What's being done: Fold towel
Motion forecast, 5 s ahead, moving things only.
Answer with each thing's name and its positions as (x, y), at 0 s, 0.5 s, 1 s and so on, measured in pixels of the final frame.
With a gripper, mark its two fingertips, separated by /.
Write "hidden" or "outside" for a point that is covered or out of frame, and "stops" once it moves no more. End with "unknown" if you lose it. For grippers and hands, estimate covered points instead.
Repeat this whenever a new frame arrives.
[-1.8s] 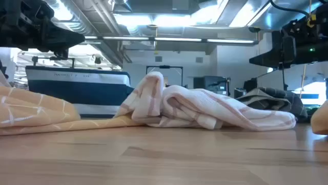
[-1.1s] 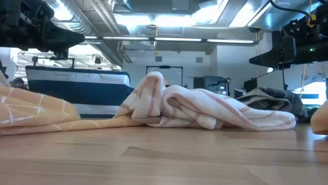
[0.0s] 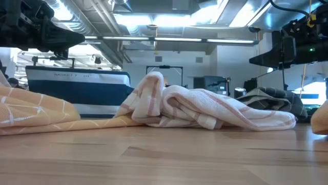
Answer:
white towel with pink stripes: (197, 106) (197, 106) (197, 106) (197, 106) (197, 106) (197, 106) (197, 106) (197, 101) (196, 96) stops
robot's left gripper: (84, 39)/(83, 38) (84, 39)/(83, 38) (84, 39)/(83, 38) (84, 17)/(83, 15) outside (149, 27)/(149, 26) (148, 31)/(148, 30) (145, 35)/(145, 34) (148, 54)/(148, 52) (156, 63)/(156, 63) (157, 61)/(157, 61)
robot's right gripper: (250, 58)/(250, 58) (250, 58)/(250, 58) (250, 57)/(250, 58) (250, 52)/(250, 53) (240, 26)/(240, 28) (209, 54)/(206, 62) (189, 89)/(186, 96) (182, 65)/(182, 66) (176, 49)/(176, 50) (177, 48)/(177, 48) (172, 40)/(172, 42)

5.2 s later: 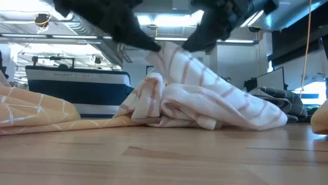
white towel with pink stripes: (196, 94) (184, 86) (180, 83) (180, 83) (180, 80) (181, 75) (182, 71) (181, 70) (179, 69) (179, 60) (180, 54)
robot's left gripper: (159, 48)/(159, 48) (137, 14)/(137, 14) (122, 2)/(122, 2) (122, 2)/(122, 2) outside outside outside outside outside outside outside
robot's right gripper: (185, 39)/(183, 43) (252, 42)/(245, 48) (253, 87)/(246, 86) (254, 84)/(249, 86) (241, 11)/(240, 12) (237, 12)/(231, 21) (260, 34)/(243, 51) (295, 108)/(263, 113) (249, 112)/(246, 112) outside outside

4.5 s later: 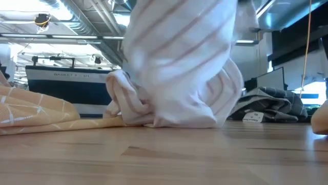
white towel with pink stripes: (179, 60) (180, 54) (180, 49) (180, 44) (182, 44) (185, 44) (187, 45) (185, 51) (182, 59) (167, 84) (158, 90)
robot's left gripper: outside outside outside outside outside outside outside outside outside (77, 12)/(77, 12) (67, 26)/(67, 26)
robot's right gripper: outside outside outside outside outside outside outside outside outside (226, 34)/(226, 34) (225, 82)/(223, 82)

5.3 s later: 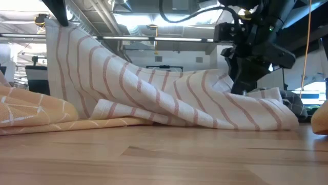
white towel with pink stripes: (156, 91) (156, 93) (170, 82) (179, 66) (180, 55) (176, 49) (182, 45) (192, 39) (179, 39) (148, 44) (130, 49)
robot's left gripper: (67, 26)/(67, 26) (67, 26)/(67, 26) (75, 16)/(75, 16) outside outside outside outside outside outside outside outside
robot's right gripper: (233, 89)/(228, 87) (233, 95)/(231, 94) (236, 37)/(236, 37) outside outside outside outside outside outside outside outside

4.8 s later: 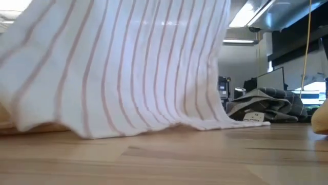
white towel with pink stripes: (130, 47) (130, 52) (130, 56) (136, 50) (149, 43) (167, 39) (161, 33) (161, 46) (153, 71) (146, 91) (148, 95)

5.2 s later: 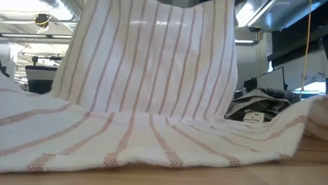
white towel with pink stripes: (149, 97) (149, 97) (148, 96) (149, 98) (151, 100) (152, 102) (153, 103) (153, 103) (151, 107) (149, 110) (147, 113)
robot's left gripper: outside outside outside outside outside outside outside outside (39, 12)/(39, 12) (92, 8)/(92, 8) (87, 31)/(87, 31)
robot's right gripper: outside (242, 17)/(241, 17) outside (298, 16)/(297, 17) (322, 31)/(321, 32) outside outside outside (276, 17)/(276, 18) (222, 23)/(222, 23) (214, 52)/(214, 52)

